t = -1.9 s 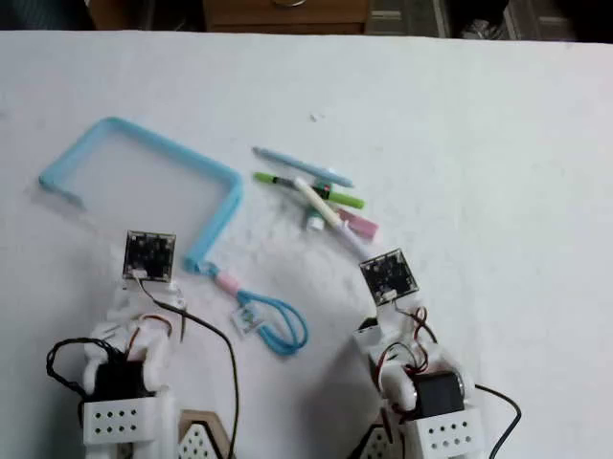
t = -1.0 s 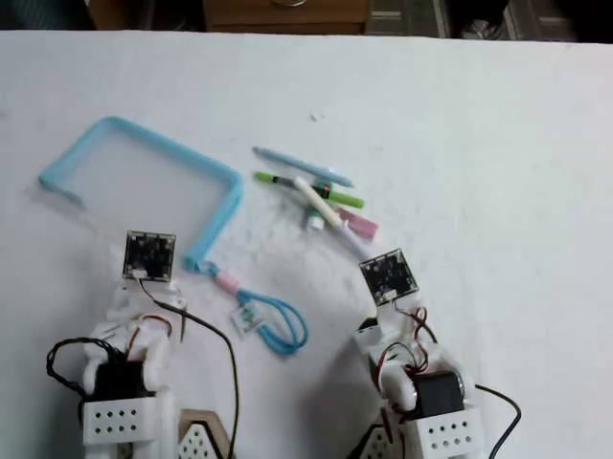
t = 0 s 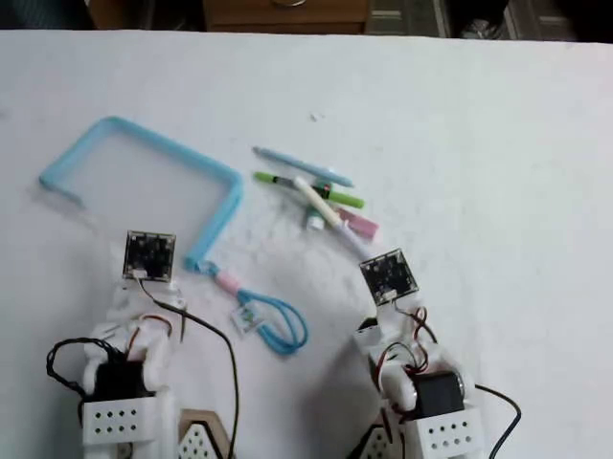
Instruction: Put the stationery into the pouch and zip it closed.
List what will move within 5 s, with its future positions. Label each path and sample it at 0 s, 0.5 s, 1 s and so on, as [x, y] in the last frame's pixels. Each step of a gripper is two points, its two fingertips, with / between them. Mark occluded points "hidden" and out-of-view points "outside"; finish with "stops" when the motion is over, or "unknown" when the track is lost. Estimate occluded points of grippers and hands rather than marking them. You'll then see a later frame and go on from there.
left gripper: [159, 309]/[150, 309] [161, 311]/[152, 310] [161, 311]/[152, 310] [122, 297]/[113, 298] [83, 284]/[73, 286] [68, 279]/[59, 282] [70, 281]/[60, 284] [65, 276]/[56, 279] stops
right gripper: [366, 323]/[374, 319] [366, 323]/[374, 319] [366, 323]/[374, 319] [346, 310]/[354, 304] [325, 297]/[333, 288] [299, 300]/[314, 279] [268, 313]/[295, 274] [269, 322]/[295, 278] [265, 334]/[285, 288] [260, 319]/[282, 275] [266, 321]/[287, 277]

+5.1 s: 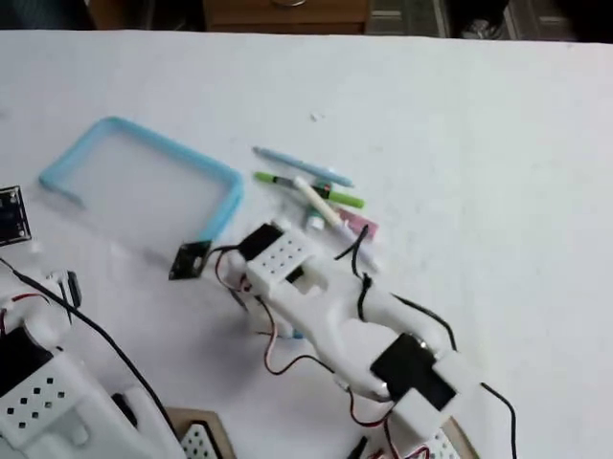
translucent pouch with blue zipper: [142, 199] [142, 199] [151, 194] [166, 184] [169, 195] [176, 221] [177, 225] [179, 217] [180, 212] [180, 209] [180, 206]
left gripper: [64, 274]/[55, 276] [64, 274]/[55, 276] [64, 274]/[55, 276] [87, 263]/[76, 263] [98, 253]/[83, 255] [117, 244]/[56, 263] [157, 243]/[71, 257] [184, 239]/[102, 249] [199, 234]/[122, 238] [206, 229]/[133, 224] [213, 224]/[144, 210]
right gripper: [267, 322]/[288, 278] [277, 302]/[284, 292] [280, 277]/[286, 267] [263, 204]/[270, 194] [170, 130]/[179, 116] [145, 107]/[154, 95] [117, 97]/[126, 82] [115, 93]/[124, 77] stops

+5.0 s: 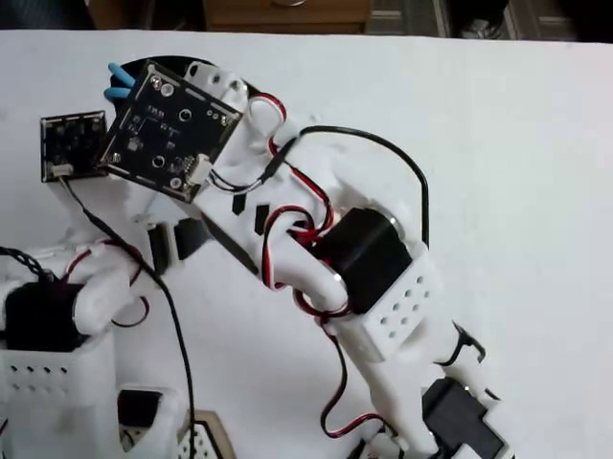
translucent pouch with blue zipper: [180, 206] [188, 196] [188, 191] [197, 206] [180, 210] [150, 216] [130, 218] [124, 221] stops
left gripper: [213, 224]/[144, 210] [150, 229]/[142, 226] [120, 214]/[110, 213] [126, 228]/[116, 226] [107, 229]/[97, 228] [84, 226]/[75, 226] [71, 220]/[61, 221] stops
right gripper: [115, 91]/[124, 76] [187, 61]/[196, 52] [302, 15]/[311, 8] [366, 21]/[375, 14] [399, 49]/[415, 38] [369, 136]/[414, 101] [337, 204]/[380, 159] [310, 215]/[334, 178] [300, 209]/[322, 177] [303, 194]/[321, 171] [316, 173]/[327, 164]

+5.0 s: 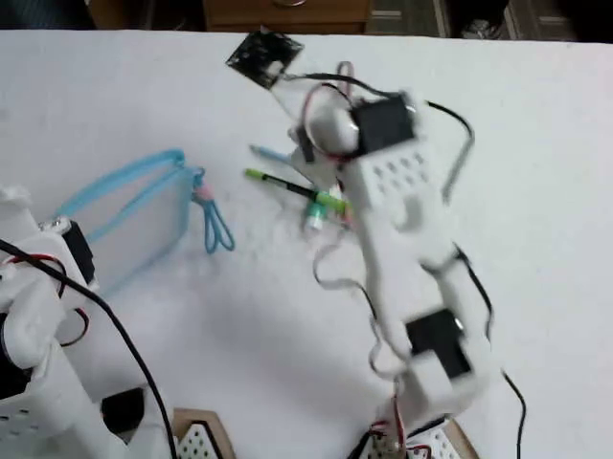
cream and lilac pen: hidden [336, 248] [274, 151] [192, 118] [147, 123] hidden hidden hidden hidden hidden hidden
light blue pen: [299, 165] [299, 165] [299, 165] [299, 165] hidden hidden hidden [297, 169] [291, 177] hidden [280, 208]
right gripper: [316, 173]/[327, 164] [317, 196]/[336, 189] [279, 109]/[306, 106] [195, 83]/[223, 81] [162, 100]/[188, 94] [207, 133]/[231, 119] [252, 167]/[275, 144] [277, 186]/[297, 161] [273, 183]/[287, 166] [276, 177]/[288, 166] [276, 160]/[288, 151]

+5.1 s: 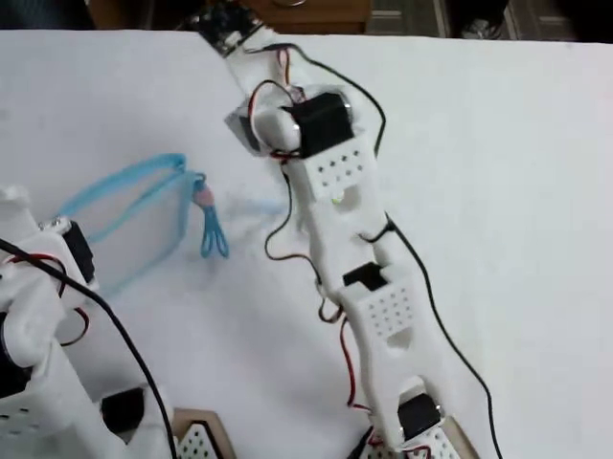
green and black pen: [306, 175] [281, 194] [275, 201] [281, 196] [286, 160] [291, 125] [295, 140] [298, 230] [230, 106] [121, 105] hidden
light blue pen: [280, 208] [236, 252] stops
right gripper: [276, 157]/[287, 147] [265, 183]/[294, 158] [262, 198]/[289, 173] [273, 188]/[283, 182] [277, 142]/[290, 136] [281, 96]/[298, 91] [284, 107]/[302, 103] [284, 204]/[300, 199] [223, 91]/[240, 83] [108, 94]/[125, 85] [134, 107]/[179, 87]

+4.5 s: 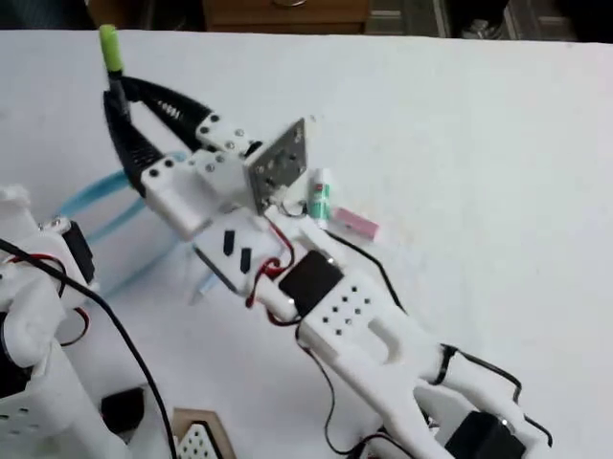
light blue pen: [235, 254] [235, 254] [235, 254] [235, 254] [235, 254] [235, 254] [240, 200] [260, 169] [298, 197] [299, 243] [238, 164]
right gripper: [108, 94]/[125, 85] [134, 107]/[179, 87] [174, 131]/[235, 110] [248, 189]/[291, 201] [247, 202]/[290, 210] [252, 210]/[280, 218] [262, 159]/[280, 166] [279, 124]/[293, 128] [304, 141]/[318, 142] [298, 189]/[314, 187] [248, 120]/[266, 117]

